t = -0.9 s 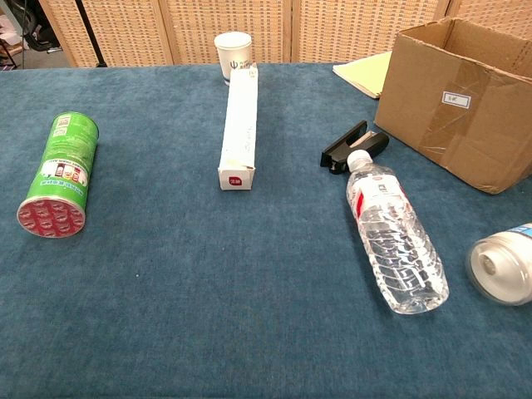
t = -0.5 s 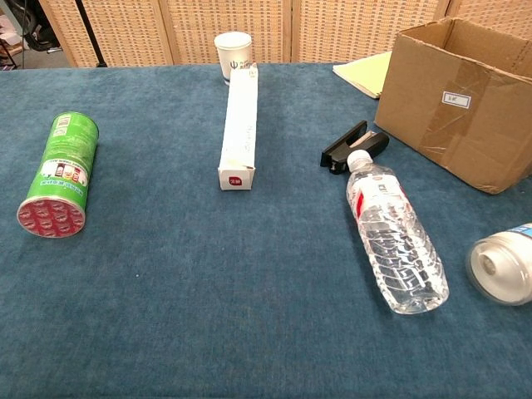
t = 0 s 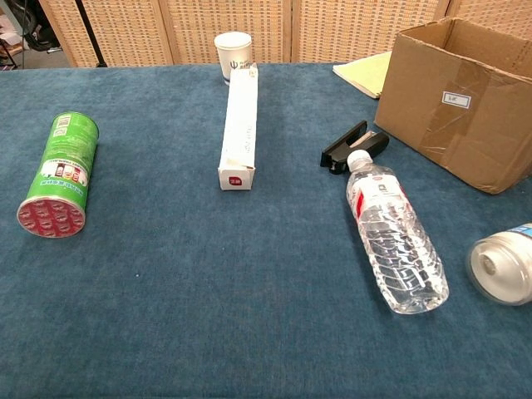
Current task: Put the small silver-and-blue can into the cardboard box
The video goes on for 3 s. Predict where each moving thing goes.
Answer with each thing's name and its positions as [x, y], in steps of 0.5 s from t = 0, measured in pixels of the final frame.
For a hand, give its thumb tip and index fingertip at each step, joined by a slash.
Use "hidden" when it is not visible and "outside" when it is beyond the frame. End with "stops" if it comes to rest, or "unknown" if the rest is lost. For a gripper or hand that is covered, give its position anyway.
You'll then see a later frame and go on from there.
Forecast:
clear can with white lid and blue label: [514, 263] [514, 263] [513, 267] [511, 175] [500, 50] [482, 6] [471, 19]
black five-fingered hand: outside [530, 241]/[488, 186] [530, 278]/[451, 191] [530, 208]/[495, 161] outside [454, 18]/[465, 0] [453, 31]/[467, 5]

